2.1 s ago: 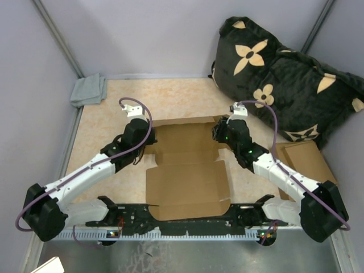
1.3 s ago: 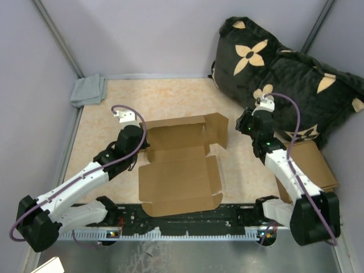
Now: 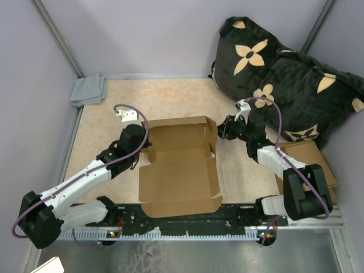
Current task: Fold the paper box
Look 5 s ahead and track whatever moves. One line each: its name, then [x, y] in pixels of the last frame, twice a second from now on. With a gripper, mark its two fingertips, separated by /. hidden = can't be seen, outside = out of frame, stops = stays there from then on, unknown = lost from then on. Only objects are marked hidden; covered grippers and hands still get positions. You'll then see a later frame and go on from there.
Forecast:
brown cardboard box: [180, 166] [178, 167] [177, 167] [175, 169] [173, 170] [173, 171] [174, 170] [176, 168] [179, 167] [180, 167] [183, 165]
robot's left gripper: [147, 133]/[147, 133] [148, 130]/[148, 130] [147, 129]/[147, 129] [147, 137]/[147, 137] [147, 138]/[147, 138] [147, 138]/[147, 138] [148, 138]/[148, 138] [150, 138]/[150, 138] stops
robot's right gripper: [214, 128]/[219, 127] [213, 124]/[218, 124] [211, 128]/[217, 127] [212, 138]/[218, 136] [210, 146]/[218, 143] [206, 151]/[213, 147] [202, 150]/[210, 146] [199, 145]/[207, 141] [203, 139]/[206, 138] [207, 137]/[207, 137] [207, 137]/[207, 137]

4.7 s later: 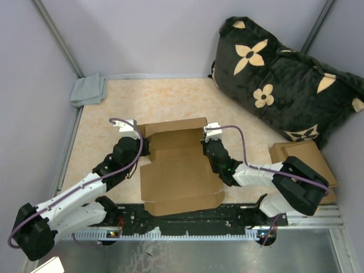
brown cardboard box: [180, 167] [186, 163] [194, 161] [196, 167] [196, 171] [195, 171] [195, 171] [195, 172] [195, 172] [194, 172] [191, 171]
robot's left gripper: [149, 139]/[149, 139] [145, 141]/[150, 140] [129, 127]/[139, 125] [135, 135]/[142, 133] [148, 138]/[154, 141] [142, 139]/[148, 141] [125, 137]/[132, 135] [138, 134]/[145, 133] [153, 148]/[156, 150] [133, 133]/[139, 133] [129, 135]/[135, 133]
robot's right gripper: [206, 137]/[206, 137] [210, 138]/[210, 138] [233, 141]/[233, 141] [230, 144]/[230, 144] [228, 144]/[228, 144] [228, 145]/[228, 145] [228, 145]/[228, 145] [227, 146]/[227, 146] [227, 146]/[227, 146] [227, 146]/[227, 146] [224, 145]/[224, 145]

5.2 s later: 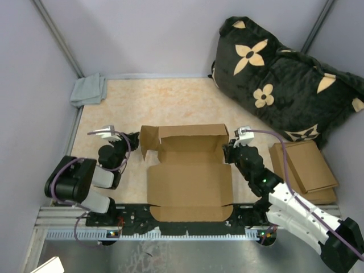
robot's left gripper: [133, 133]/[138, 132] [148, 137]/[150, 137] [152, 143]/[154, 144] [151, 145]/[153, 147] [158, 144]/[161, 146] [159, 135]/[163, 136] [157, 141]/[164, 144] [158, 137]/[162, 139] [159, 139]/[159, 139] [159, 143]/[159, 143] [159, 146]/[159, 146]
robot's right gripper: [223, 145]/[223, 145] [222, 147]/[222, 147] [220, 146]/[220, 146] [220, 146]/[220, 146] [220, 146]/[220, 146] [219, 147]/[219, 147] [218, 146]/[218, 146] [218, 147]/[218, 147] [219, 146]/[219, 146] [218, 144]/[219, 144] [211, 143]/[216, 142]

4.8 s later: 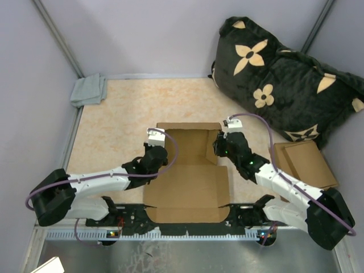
robot's left gripper: [159, 145]/[159, 145] [159, 145]/[159, 145] [159, 145]/[159, 145] [160, 146]/[160, 146] [160, 146]/[160, 146] [155, 146]/[163, 148] [147, 143]/[161, 144] [130, 145]/[144, 146] [131, 148]/[144, 149] stops
robot's right gripper: [213, 143]/[218, 143] [212, 144]/[215, 144] [217, 141]/[217, 141] [212, 146]/[217, 145] [214, 153]/[217, 153] [217, 153]/[217, 153] [211, 154]/[222, 154] [201, 130]/[214, 125] [175, 122]/[182, 114] [170, 130]/[176, 120] [176, 126]/[179, 123]

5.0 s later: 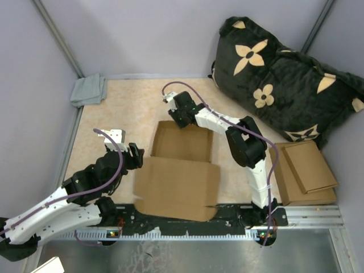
brown cardboard box: [179, 172] [163, 129] [141, 163] [141, 164] [141, 162] [142, 153] [167, 157] [170, 158] [170, 158] [174, 157] [179, 154]
robot's left gripper: [130, 149]/[143, 150] [130, 149]/[143, 150] [129, 149]/[142, 150] [128, 149]/[140, 150] [128, 149]/[140, 150] [129, 150]/[141, 150] [134, 140]/[148, 137] [133, 149]/[146, 145] [128, 154]/[141, 149] [127, 156]/[140, 151] [134, 145]/[147, 141]
robot's right gripper: [178, 125]/[180, 123] [196, 148]/[201, 147] [183, 156]/[197, 150] [170, 135]/[180, 127] [159, 141]/[166, 134] [180, 142]/[180, 142] [204, 165]/[209, 164] [202, 161]/[212, 159] [204, 164]/[213, 162] [209, 164]/[210, 164] [210, 167]/[213, 167]

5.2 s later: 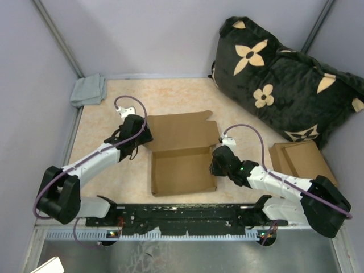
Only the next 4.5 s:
robot's left gripper: [136, 137]/[149, 133] [144, 135]/[150, 132] [150, 130]/[150, 130] [150, 132]/[150, 132] [147, 131]/[147, 131] [143, 132]/[143, 132] [145, 131]/[145, 131] [145, 131]/[145, 131] [145, 132]/[145, 132] [141, 121]/[149, 122]
robot's right gripper: [210, 167]/[213, 167] [206, 166]/[213, 166] [210, 142]/[223, 143] [210, 137]/[220, 138] [207, 134]/[219, 135] [210, 130]/[213, 130] [206, 123]/[209, 123] [209, 125]/[212, 125] [211, 129]/[211, 129] [211, 119]/[211, 119]

